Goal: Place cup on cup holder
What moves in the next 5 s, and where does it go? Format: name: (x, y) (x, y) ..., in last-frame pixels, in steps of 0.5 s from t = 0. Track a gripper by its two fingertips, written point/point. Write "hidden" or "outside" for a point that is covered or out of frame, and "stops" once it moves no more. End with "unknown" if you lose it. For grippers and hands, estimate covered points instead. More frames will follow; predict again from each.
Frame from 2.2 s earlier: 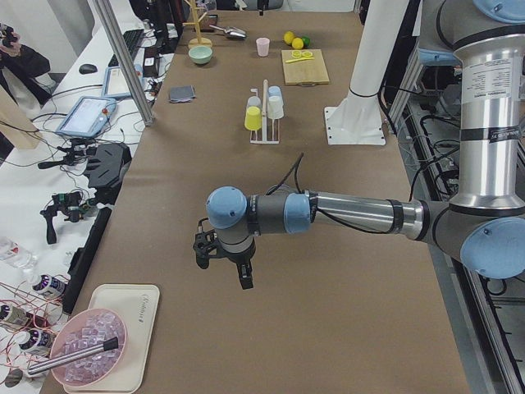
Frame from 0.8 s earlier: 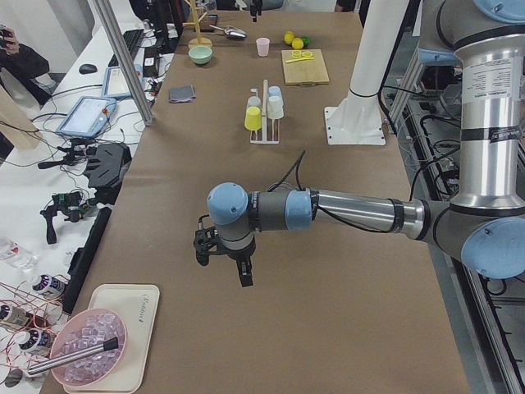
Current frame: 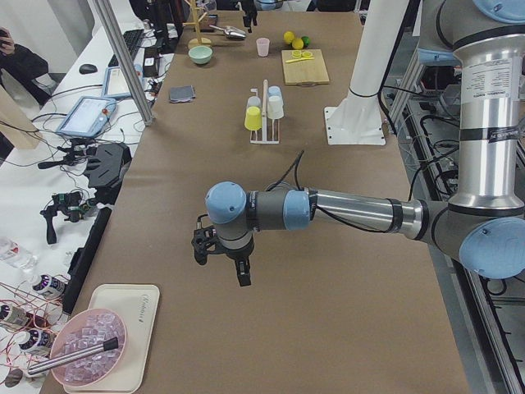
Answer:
robot's left gripper: (246, 280)/(243, 251) (223, 259)/(225, 233) (211, 225)/(214, 202) (218, 199)/(223, 179) (238, 193)/(243, 175) (249, 202)/(253, 184) (252, 213)/(255, 195) (252, 215)/(254, 196) (254, 219)/(255, 200) (258, 219)/(258, 201) (261, 221)/(260, 202)
robot's right gripper: (250, 33)/(255, 26) (250, 40)/(255, 32) (254, 44)/(256, 37) (256, 45)/(256, 37) (254, 44)/(255, 37) (250, 45)/(252, 37) (250, 46)/(251, 39) (252, 48)/(253, 40) (253, 50)/(254, 42) (255, 51)/(255, 43) (257, 52)/(258, 44)

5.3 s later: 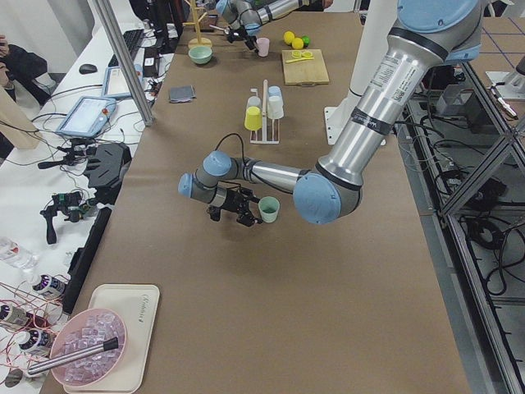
light green cup: (269, 209) (269, 209) (269, 209) (269, 209) (270, 206) (268, 200) (265, 190) (245, 192) (224, 195) (209, 179) (196, 162)
pink cup: (262, 47) (263, 47) (264, 47) (264, 47) (265, 46) (262, 43) (258, 39) (251, 40) (244, 42) (239, 41) (235, 39)
robot's left gripper: (262, 222)/(261, 203) (264, 222)/(263, 203) (266, 221)/(264, 203) (267, 220)/(266, 202) (269, 217)/(267, 204) (266, 212)/(265, 198) (262, 201)/(264, 187) (247, 203)/(255, 190) (215, 203)/(227, 193) (190, 191)/(203, 183) (184, 166)/(197, 157)
robot's right gripper: (258, 52)/(259, 45) (261, 54)/(261, 46) (263, 54)/(263, 46) (265, 56)/(265, 48) (266, 56)/(266, 50) (264, 53)/(265, 48) (258, 48)/(258, 44) (249, 51)/(249, 48) (243, 50)/(243, 50) (236, 49)/(238, 52) (230, 44)/(232, 50)

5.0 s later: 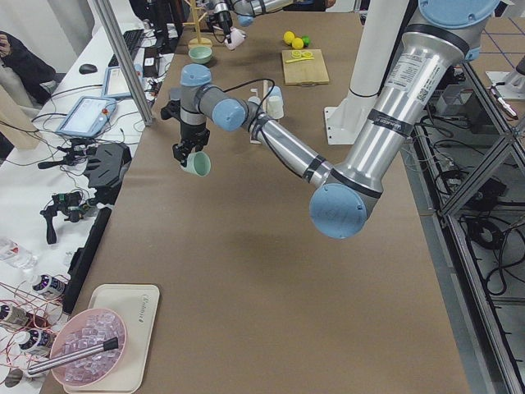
light green cup: (196, 163) (203, 139) (211, 140) (218, 144) (222, 147) (223, 150) stops
pink cup: (235, 39) (235, 39) (239, 39) (242, 39) (245, 42) (246, 45) (247, 50) (245, 56) (242, 62) (247, 69) (253, 75)
robot's left gripper: (184, 167)/(197, 158) (191, 139)/(202, 129) (203, 130)/(214, 120) (208, 146)/(217, 135) (211, 153)/(220, 141) stops
robot's right gripper: (230, 44)/(233, 50) (231, 40)/(232, 49) (235, 36)/(233, 47) (241, 37)/(237, 49) (244, 29)/(238, 41) (248, 34)/(239, 45) (250, 42)/(241, 52) (245, 49)/(235, 57) (247, 54)/(236, 61) (251, 60)/(240, 66) (259, 67)/(248, 74)

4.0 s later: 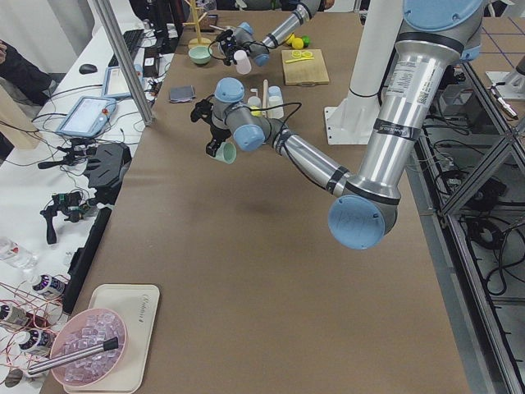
light green cup: (224, 152) (224, 152) (224, 153) (224, 153) (224, 153) (224, 153) (224, 149) (225, 144) (226, 124) (221, 104) (234, 91)
pink cup: (242, 62) (248, 69) (253, 75) (256, 79) (257, 81) (256, 83) (255, 90) (254, 96) (254, 96) hidden hidden
robot's left gripper: (212, 155)/(221, 144) (212, 156)/(221, 144) (212, 156)/(221, 145) (212, 156)/(221, 145) (212, 156)/(221, 145) (212, 156)/(221, 145) (212, 156)/(221, 145) (212, 147)/(222, 136) (213, 125)/(224, 114) (212, 105)/(224, 94) (222, 84)/(235, 75)
robot's right gripper: (247, 55)/(236, 62) (251, 60)/(240, 66) (260, 67)/(248, 74) (264, 71)/(252, 78) (264, 74)/(252, 79) (264, 75)/(252, 81) (260, 72)/(243, 79) (254, 65)/(238, 73) (256, 60)/(240, 70) (257, 40)/(246, 55) (240, 28)/(238, 47)

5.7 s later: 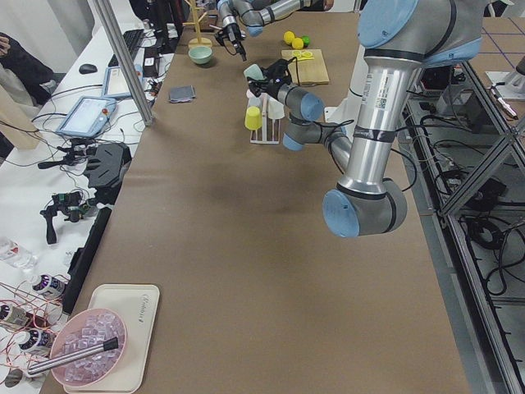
light green cup: (255, 75) (268, 81) (270, 85) (269, 88) (269, 90) (271, 92) (273, 94) (275, 96) (276, 97) (276, 104) (277, 112)
robot's left gripper: (247, 78)/(259, 70) (262, 84)/(274, 76) (264, 91)/(275, 83) (263, 92)/(274, 84) (263, 93)/(274, 86) (265, 97)/(275, 90) stops
robot's right gripper: (238, 52)/(244, 60) (247, 59)/(252, 62) (254, 57)/(257, 56) (259, 48)/(259, 44) (269, 41)/(266, 38) (277, 35)/(272, 32) (279, 30)/(274, 26) (273, 23)/(272, 15) (270, 17)/(270, 10) (264, 16)/(266, 8) (260, 16)/(262, 8)

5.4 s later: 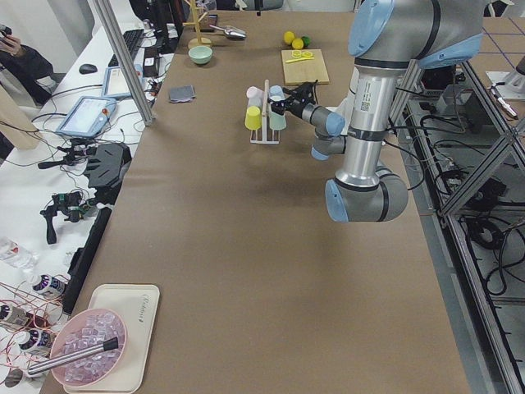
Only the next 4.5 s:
robot's left gripper: (267, 99)/(281, 90) (264, 96)/(279, 86) (247, 88)/(262, 80) (216, 93)/(232, 88) (195, 130)/(210, 125) (192, 177)/(207, 169) (200, 221)/(209, 203) (217, 272)/(217, 246) (233, 300)/(229, 271) (235, 304)/(231, 273)

